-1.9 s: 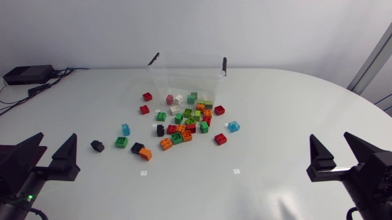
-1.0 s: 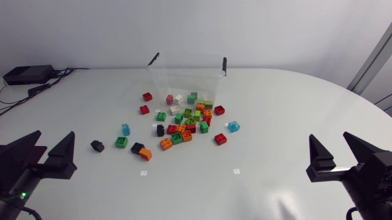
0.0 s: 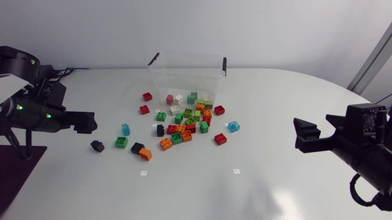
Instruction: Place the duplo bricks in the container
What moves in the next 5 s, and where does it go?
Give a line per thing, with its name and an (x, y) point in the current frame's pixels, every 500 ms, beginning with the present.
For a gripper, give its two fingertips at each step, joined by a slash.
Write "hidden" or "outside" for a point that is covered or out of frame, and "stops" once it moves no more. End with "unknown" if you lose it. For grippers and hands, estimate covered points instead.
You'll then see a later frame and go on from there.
black duplo brick: (97, 146) (97, 146) (97, 146) (98, 146) (100, 137) (108, 112) (128, 82) (149, 61) (167, 62) (172, 74) (178, 86)
robot's left gripper: (71, 128)/(99, 130) (79, 142)/(99, 149) (92, 144)/(106, 153) (96, 145)/(104, 150) (94, 145)/(100, 149) (103, 110)/(109, 114) (123, 76)/(128, 79) (147, 62)/(152, 63) (162, 54)/(170, 55) (146, 67)/(163, 68) (119, 85)/(136, 93)
robot's right gripper: (290, 123)/(324, 120) (277, 134)/(307, 126) (263, 149)/(287, 136) (258, 149)/(280, 135) (246, 142)/(264, 130) (230, 135)/(246, 126) (230, 131)/(244, 125) (230, 131)/(237, 127) (233, 116)/(240, 114) (224, 93)/(231, 91) (214, 66)/(222, 64)

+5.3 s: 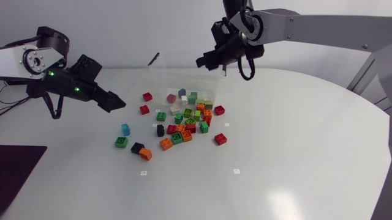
translucent blue duplo brick: (126, 130) (126, 130) (126, 130) (126, 130) (126, 130) (125, 130) (124, 131) (123, 129) (123, 120) (128, 105) (138, 87)
robot's left gripper: (110, 98)/(127, 109) (109, 118)/(124, 131) (117, 126)/(131, 142) (115, 117)/(125, 134) (122, 116)/(126, 133) (123, 121)/(125, 136) (127, 128)/(128, 134) (123, 125)/(124, 131) (121, 119)/(122, 124) (128, 104)/(129, 110) (133, 73)/(137, 78)
robot's right gripper: (206, 68)/(214, 66) (202, 64)/(211, 61) (203, 59)/(222, 54) (207, 68)/(229, 60) (213, 95)/(235, 85) (215, 112)/(235, 100) (222, 124)/(240, 115) (219, 125)/(236, 118) (215, 120)/(231, 114) (216, 115)/(227, 111) (219, 116)/(226, 113)

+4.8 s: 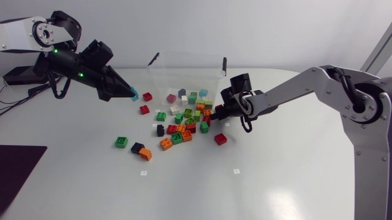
translucent blue duplo brick: (134, 94) (145, 76) (156, 57) (170, 94) (179, 91) stops
red duplo brick: (219, 109) (224, 95) (228, 81) (219, 59) (206, 61) (208, 72) (210, 82) (211, 90) stops
red duplo brick: (147, 97) (147, 97) (147, 97) (147, 97) (147, 97) (147, 97) (147, 97) (147, 97) (147, 97) (148, 97) (145, 84)
red duplo brick: (171, 98) (171, 98) (171, 98) (178, 101) stops
robot's left gripper: (132, 92)/(134, 98) (144, 63)/(148, 66) (153, 56)/(157, 59) (149, 58)/(161, 65) (120, 64)/(134, 69) (121, 75)/(133, 82) (132, 89)/(142, 97) (136, 91)/(145, 99) (142, 91)/(151, 99) (147, 94)/(154, 101) (146, 100)/(149, 103)
robot's right gripper: (218, 115)/(224, 112) (224, 102)/(231, 99) (226, 88)/(233, 86) (216, 67)/(224, 65) (205, 68)/(213, 66) (199, 71)/(213, 67) (204, 61)/(224, 56) (218, 71)/(239, 65) (224, 101)/(244, 95) (228, 120)/(248, 113) (221, 131)/(240, 123)

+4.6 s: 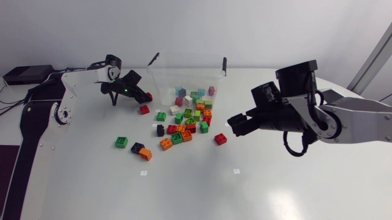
red duplo brick: (148, 97) (145, 81) (141, 66) (144, 54) (167, 57) (167, 88) (171, 92) stops
red duplo brick: (221, 139) hidden hidden hidden hidden hidden hidden hidden hidden hidden (202, 94)
robot's left gripper: (148, 96)/(153, 101) (144, 100)/(147, 103) (128, 71)/(132, 75) (144, 57)/(148, 61) (165, 60)/(170, 64) (160, 56)/(173, 63) (137, 50)/(156, 59) (125, 71)/(143, 85) (123, 98)/(136, 115) (124, 117)/(133, 137) (130, 129)/(133, 152)
robot's right gripper: (227, 124)/(246, 116) (219, 136)/(237, 127) (211, 141)/(228, 132) (215, 145)/(226, 138) (223, 135)/(230, 132) (225, 121)/(233, 118) (216, 87)/(225, 84) (205, 74)/(213, 72) (204, 71)/(212, 69) (202, 66)/(209, 64) (198, 61)/(217, 56)

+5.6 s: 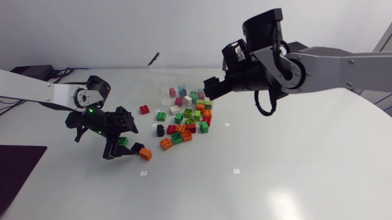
black duplo brick: (137, 149) (137, 149) (133, 147) (123, 134) (111, 113) (106, 88) (117, 64) (144, 57) (163, 66) (176, 94) (176, 94)
orange duplo brick: (166, 144) (166, 144) (166, 144) hidden (166, 144) (166, 145) (171, 142) (187, 118) (201, 93) (207, 72) (211, 57)
robot's left gripper: (138, 135)/(134, 157) (141, 141)/(136, 157) (132, 149)/(129, 157) (125, 133)/(123, 141) (113, 115)/(113, 124) (102, 86)/(105, 94) (117, 64)/(122, 70) (144, 58)/(149, 63) (159, 61)/(168, 69) (147, 60)/(162, 74) (136, 93)/(144, 115)
robot's right gripper: (204, 90)/(225, 81) (195, 129)/(214, 116) (168, 156)/(185, 138) (157, 150)/(173, 134) (158, 154)/(173, 139) (159, 152)/(169, 142) (169, 149)/(175, 144) (183, 121)/(190, 117) (197, 100)/(204, 97) (200, 74)/(208, 71) (206, 58)/(214, 56)

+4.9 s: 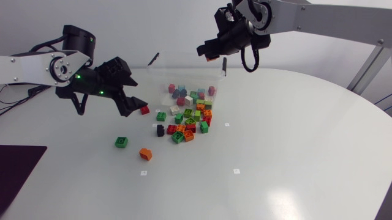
orange duplo brick: (212, 56) (208, 58) (209, 95) (210, 94) (210, 94) hidden hidden hidden hidden (210, 94) (210, 94)
orange duplo brick: (145, 154) (145, 154) (145, 154) (145, 154) (144, 156) (141, 147) (136, 120) (144, 92) (156, 68) (166, 63) (171, 80)
green duplo brick: (204, 127) (204, 127) (204, 127) (204, 127) (204, 127) (204, 127) (204, 128) (208, 129) (215, 121) (219, 98) (211, 73)
robot's left gripper: (138, 87)/(148, 108) (140, 118)/(143, 143) (145, 137)/(141, 163) (151, 150)/(145, 174) (149, 157)/(146, 166) (142, 149)/(141, 155) (140, 122)/(139, 129) (145, 94)/(146, 101) (158, 64)/(161, 69) (160, 54)/(171, 66) (123, 44)/(139, 59)
robot's right gripper: (206, 58)/(214, 56) (202, 57)/(210, 56) (199, 58)/(216, 55) (206, 81)/(225, 75) (202, 114)/(221, 108) (199, 126)/(213, 121) (200, 130)/(211, 126) (203, 131)/(208, 129) (215, 124)/(221, 122) (214, 100)/(220, 98) (207, 61)/(213, 60)

